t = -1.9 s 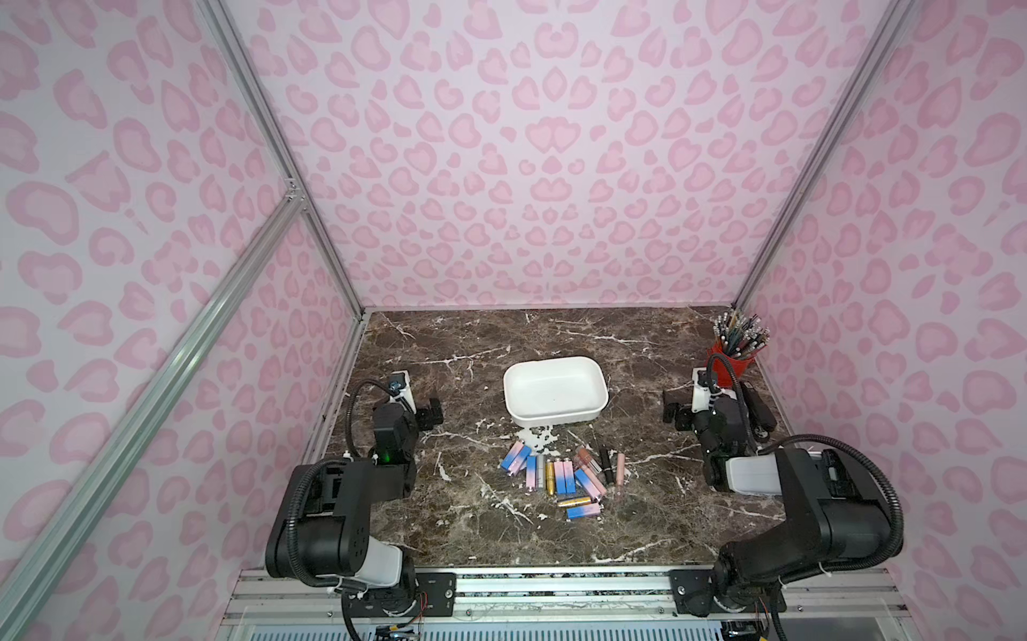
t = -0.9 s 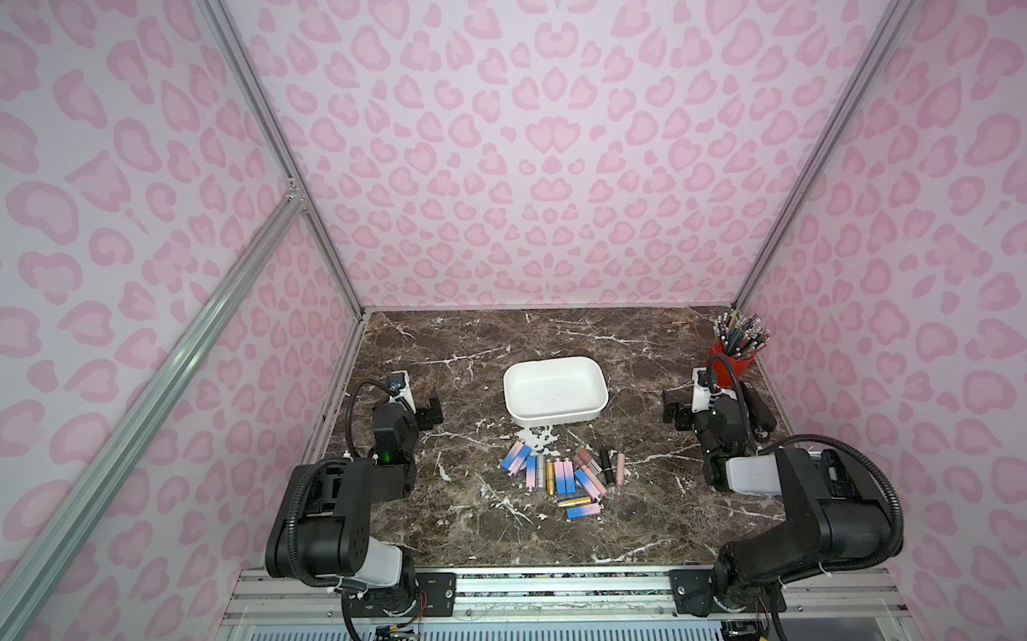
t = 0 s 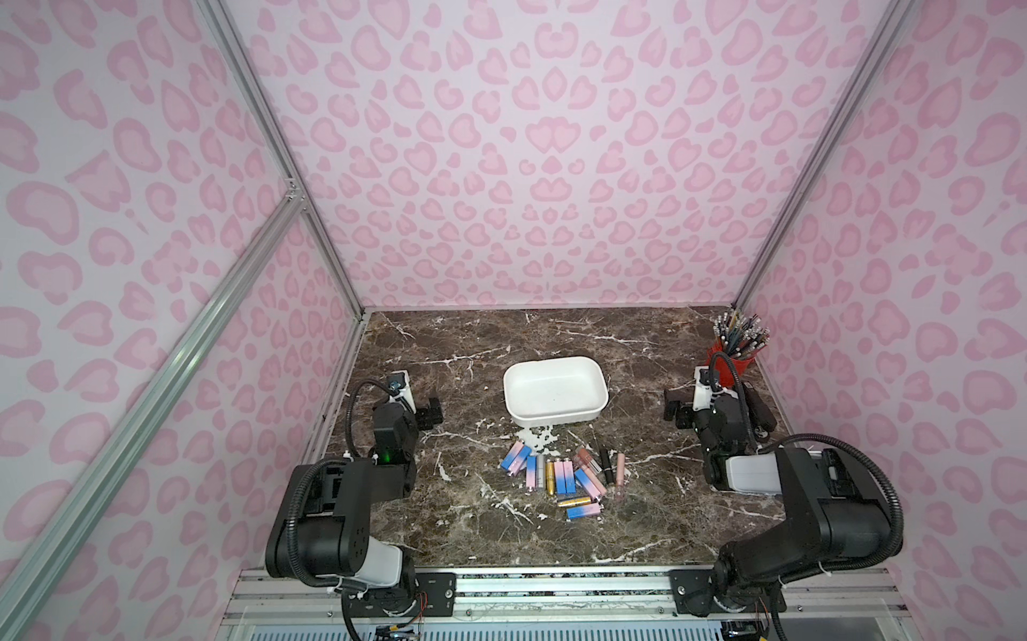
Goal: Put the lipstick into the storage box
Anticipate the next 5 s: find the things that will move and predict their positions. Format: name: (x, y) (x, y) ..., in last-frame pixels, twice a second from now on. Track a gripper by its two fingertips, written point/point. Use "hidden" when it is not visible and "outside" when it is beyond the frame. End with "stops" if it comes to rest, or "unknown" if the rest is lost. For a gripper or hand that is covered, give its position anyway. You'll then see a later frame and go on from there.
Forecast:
pink lip gloss tube: (619, 468) (619, 468) (619, 468) (619, 468) hidden hidden hidden hidden hidden (618, 450) (591, 409)
robot's left gripper: (396, 394)/(435, 390) (383, 338)/(426, 333) (435, 347)/(474, 347) (461, 365)/(500, 369) (466, 363)/(505, 368) (461, 365)/(502, 372) (458, 370)/(499, 377) (461, 373)/(502, 380) (492, 401)/(526, 413) (494, 422)/(526, 435) (493, 434)/(524, 445)
robot's right gripper: (666, 390)/(705, 389) (659, 336)/(703, 338) (646, 385)/(676, 384) (635, 466)/(659, 468) (620, 472)/(644, 474) (615, 473)/(634, 475) (617, 475)/(628, 476) (620, 474)/(626, 475) (619, 464)/(626, 464) (612, 439)/(618, 440) (587, 392)/(593, 392)

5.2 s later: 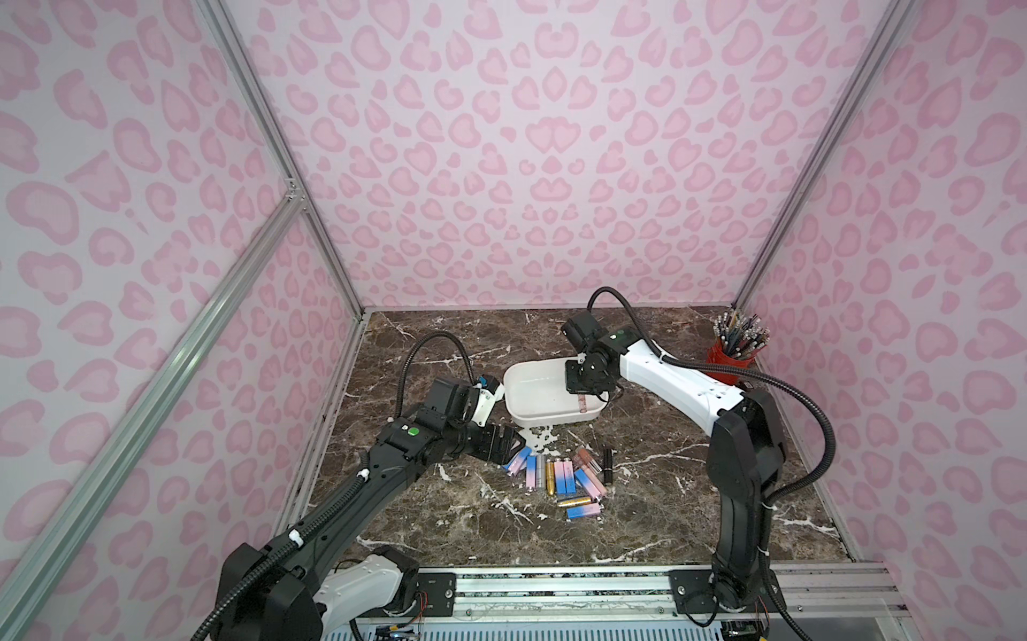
black lipstick: (608, 465) (608, 465) (608, 465) (608, 465) (608, 465) (608, 465) (609, 465) (610, 461) (605, 441) (591, 412) (581, 390)
robot's left gripper: (492, 432)/(524, 443) (492, 427)/(525, 439) (492, 424)/(525, 437) (497, 414)/(529, 427) (508, 407)/(539, 418) (511, 405)/(543, 418) (506, 412)/(538, 425) (505, 412)/(537, 425) (505, 412)/(538, 425) (503, 409)/(536, 422) (500, 401)/(534, 416)
robot's right gripper: (576, 387)/(582, 388) (563, 385)/(569, 385) (554, 386)/(568, 387) (578, 371)/(593, 372) (620, 447)/(636, 449) (602, 455)/(616, 457) (602, 464)/(614, 465) (606, 463)/(613, 463) (604, 431)/(612, 431) (591, 381)/(598, 381) (575, 387)/(582, 388)

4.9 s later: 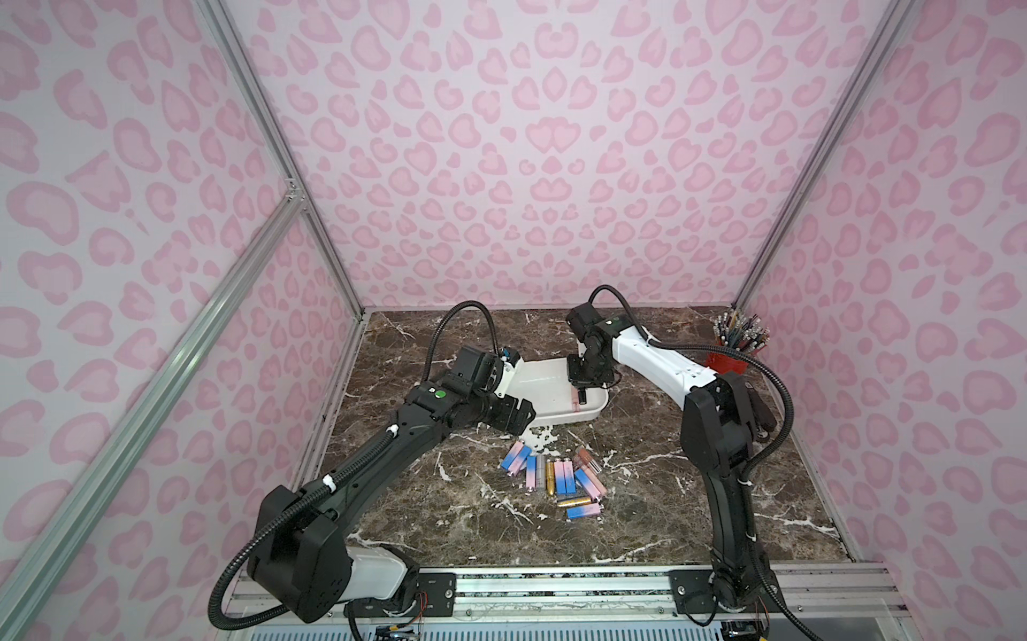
coral lip gloss with silver cap: (589, 460) (589, 460) (589, 460) (589, 460) (589, 460) (589, 460) hidden hidden hidden hidden (579, 391)
robot's left gripper: (501, 401)/(535, 416) (499, 402)/(532, 417) (499, 403)/(532, 417) (500, 406)/(533, 419) (502, 417)/(535, 431) (494, 438)/(527, 450) (490, 442)/(523, 454) (487, 442)/(521, 454) (491, 436)/(525, 449) (494, 425)/(529, 439) (501, 409)/(534, 425)
robot's right gripper: (576, 385)/(583, 385) (579, 390)/(586, 391) (580, 379)/(593, 379) (596, 420)/(609, 418) (590, 454)/(603, 452) (585, 460)/(598, 457) (587, 466)/(598, 463) (594, 465)/(602, 463) (592, 427)/(600, 426) (575, 390)/(583, 390) (576, 394)/(583, 393)

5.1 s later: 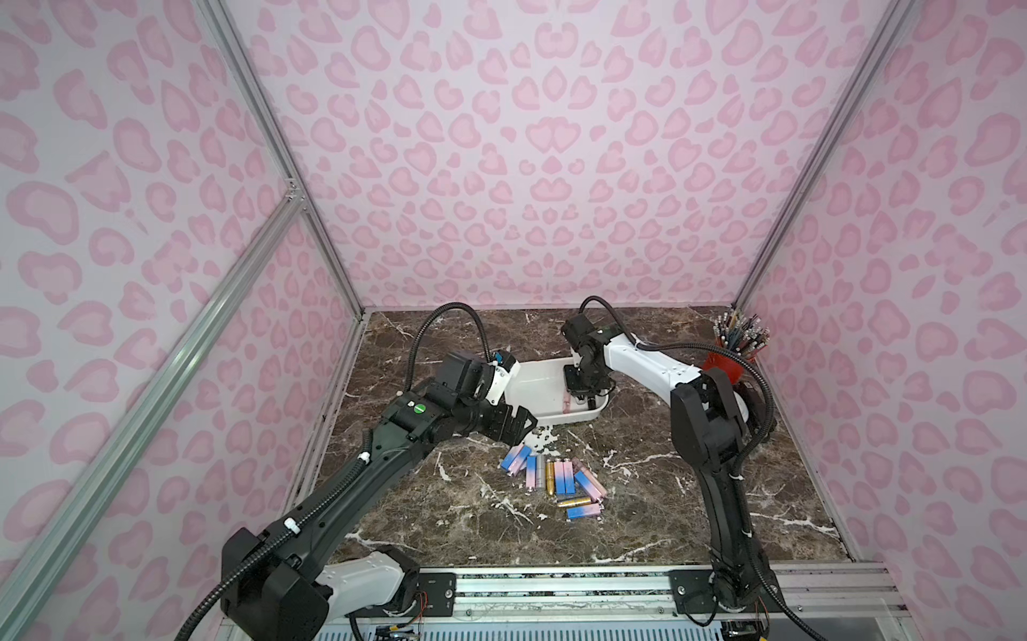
pale pink lipstick tube: (594, 479) (594, 479) (594, 479) (594, 479) (594, 479) (594, 479) (596, 479) (600, 478) (601, 468) (593, 433) (573, 396)
robot's left gripper: (502, 407)/(536, 423) (503, 407)/(537, 422) (502, 407)/(535, 422) (499, 411)/(533, 427) (494, 415)/(529, 428) (483, 423)/(519, 437) (479, 429)/(515, 443) (478, 430)/(514, 444) (479, 431)/(515, 445) (491, 447)/(524, 462) (506, 444)/(538, 464)
robot's right gripper: (574, 393)/(582, 393) (572, 389)/(585, 388) (581, 377)/(595, 376) (592, 431)/(606, 429) (595, 474)/(609, 471) (586, 477)/(599, 474) (587, 478)/(599, 475) (595, 477)/(603, 475) (596, 468)/(603, 467) (588, 426)/(595, 426) (561, 385)/(567, 385)

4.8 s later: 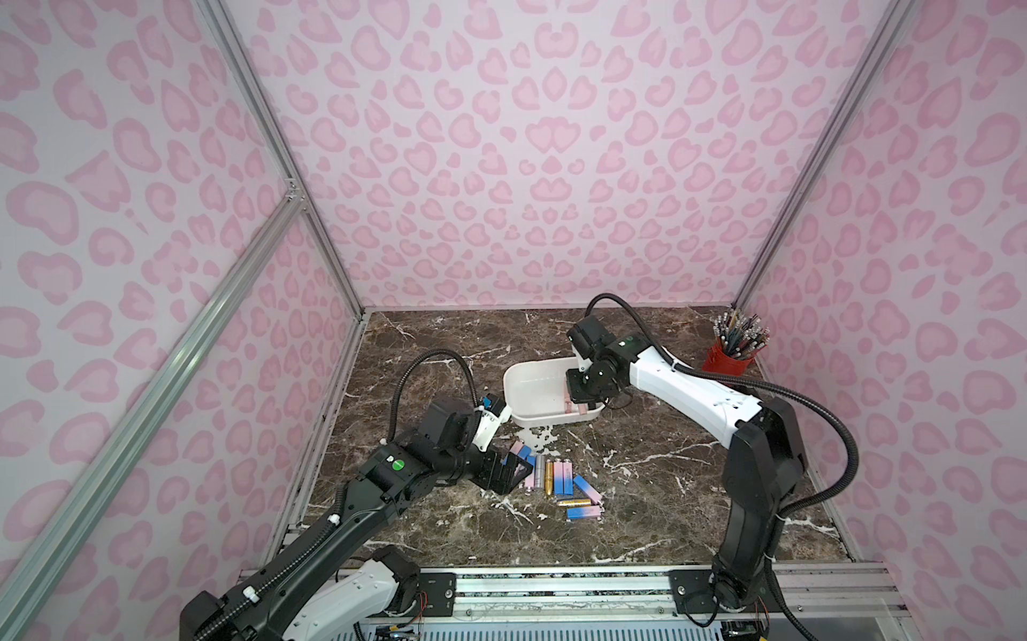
pale pink lipstick tube: (579, 399) (563, 391) (553, 396) (537, 397) (522, 397) stops
blue and pink lipstick: (587, 489) (587, 489) (587, 489) (587, 489) (587, 489) (587, 489) (588, 489) (590, 487) (593, 481) (584, 442) (566, 397)
robot's left gripper: (499, 451)/(531, 469) (512, 437)/(543, 459) (517, 435)/(547, 458) (517, 433)/(547, 457) (511, 449)/(540, 472) stops
robot's right gripper: (573, 397)/(580, 396) (556, 393)/(562, 392) (552, 393)/(560, 392) (560, 390)/(571, 389) (578, 454)/(590, 450) (583, 477)/(595, 473) (582, 486)/(594, 481) (581, 489)/(593, 485) (589, 481)/(597, 478) (583, 447)/(591, 444) (560, 392)/(568, 390)

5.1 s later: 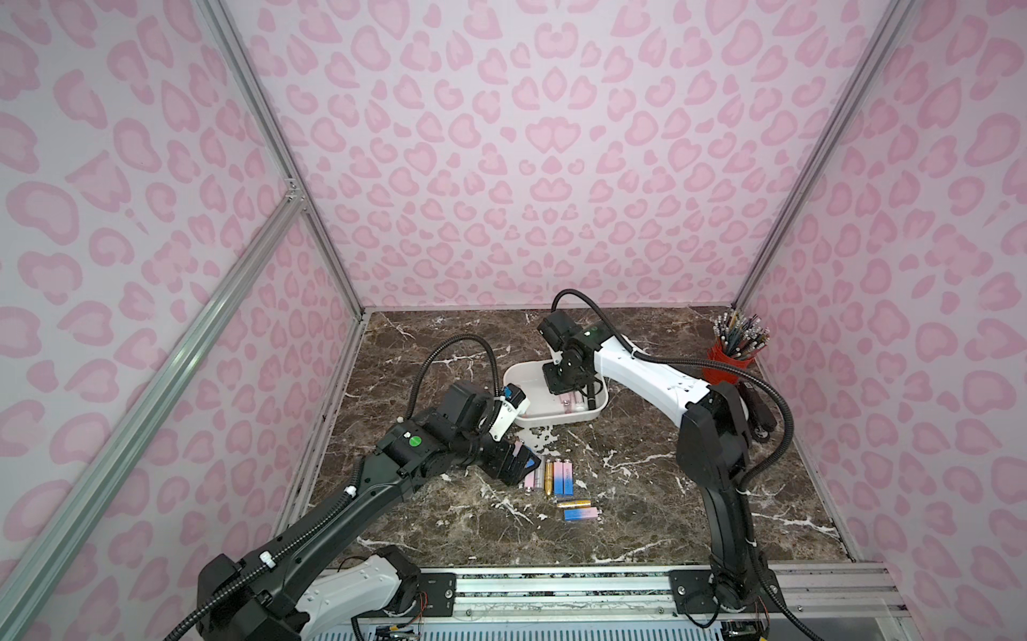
blue and pink lipstick: (568, 478) (568, 478) (568, 478) (568, 478) (568, 478) (570, 478) (576, 478) (580, 474) (581, 458) (572, 407) (566, 381)
robot's left gripper: (508, 439)/(539, 463) (514, 425)/(545, 450) (526, 415)/(555, 440) (515, 433)/(545, 456) (498, 450)/(529, 473) (493, 455)/(525, 476) (495, 453)/(527, 474) (495, 454)/(527, 476) (495, 453)/(527, 475) (496, 450)/(528, 471) (499, 439)/(532, 461)
robot's right gripper: (555, 388)/(562, 386) (547, 389)/(555, 388) (551, 377)/(563, 375) (573, 422)/(587, 420) (575, 476)/(590, 473) (562, 480)/(577, 477) (559, 478)/(572, 475) (574, 477)/(584, 475) (575, 458)/(583, 457) (566, 404)/(574, 403) (556, 382)/(563, 381)

